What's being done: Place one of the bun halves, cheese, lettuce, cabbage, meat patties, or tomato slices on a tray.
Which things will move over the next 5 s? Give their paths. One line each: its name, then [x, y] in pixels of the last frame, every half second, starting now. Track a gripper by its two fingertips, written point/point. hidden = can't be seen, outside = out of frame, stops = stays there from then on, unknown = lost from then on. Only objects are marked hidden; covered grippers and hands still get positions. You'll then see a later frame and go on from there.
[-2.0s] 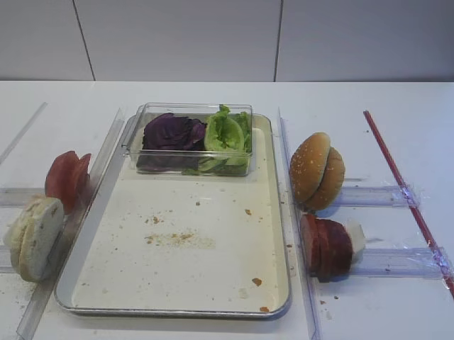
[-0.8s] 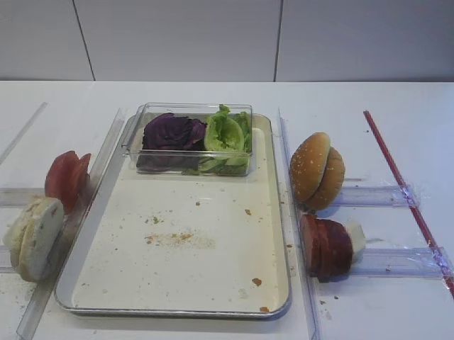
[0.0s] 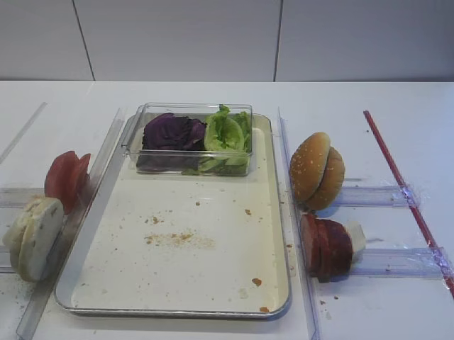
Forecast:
white bun half: [41, 239] [41, 239] [41, 239] [41, 239] [43, 240] [43, 240] [40, 239] [43, 228] [53, 197] [104, 196] [162, 199]
robot's left gripper: outside outside outside/[21, 234] [26, 217]/[58, 221] [47, 227]/[77, 231] [50, 233]/[69, 236] [45, 235]/[49, 235] [47, 221]/[50, 222] [57, 188]/[60, 188] [105, 189]/[108, 189] [165, 192]/[168, 192]

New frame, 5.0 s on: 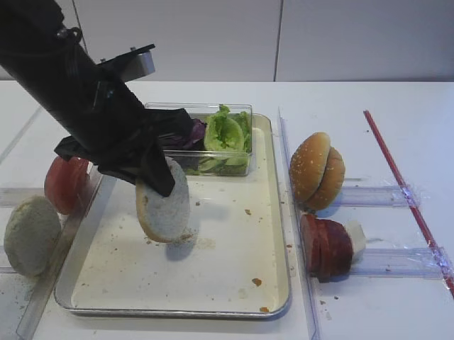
white bun half: [162, 199] [185, 202] [186, 207] [188, 212] [189, 217] [189, 222] [189, 226] [189, 230] stops
robot's left gripper: [165, 192]/[168, 192] [192, 196]/[194, 195] [190, 201]/[192, 200] [190, 206]/[192, 206] [189, 208]/[195, 205] [179, 216]/[196, 208] [171, 224]/[191, 214] [150, 217]/[172, 210] [120, 203]/[145, 199] [106, 173]/[132, 171] [43, 137]/[72, 139]

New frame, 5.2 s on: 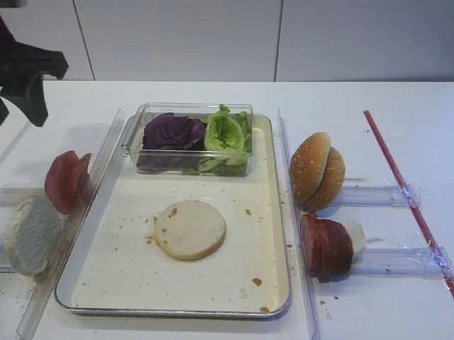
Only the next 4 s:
robot's left gripper: [10, 120]/[40, 121] outside outside outside outside outside outside outside outside

